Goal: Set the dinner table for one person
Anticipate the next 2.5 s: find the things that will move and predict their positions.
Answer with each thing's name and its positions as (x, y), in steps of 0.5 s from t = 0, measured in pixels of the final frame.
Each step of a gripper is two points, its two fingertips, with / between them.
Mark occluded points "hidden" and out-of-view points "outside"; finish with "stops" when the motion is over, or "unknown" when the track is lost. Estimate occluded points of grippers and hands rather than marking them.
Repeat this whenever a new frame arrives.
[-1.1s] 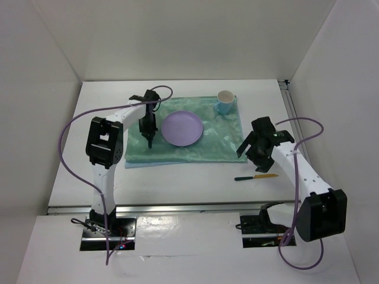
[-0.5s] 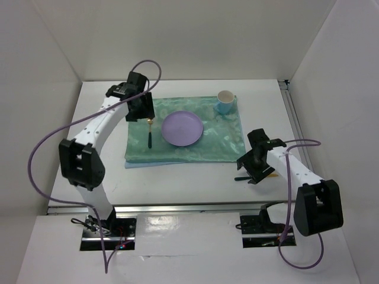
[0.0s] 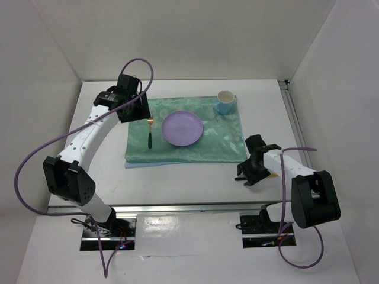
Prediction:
gold knife with dark handle: (256, 177) (261, 167) (232, 136) (224, 132) (225, 134) (226, 136)
robot's right gripper: (239, 175)/(245, 184) (248, 175)/(250, 177) (229, 141)/(232, 142) (224, 144)/(226, 144) (218, 143)/(233, 144) (237, 114)/(256, 120)

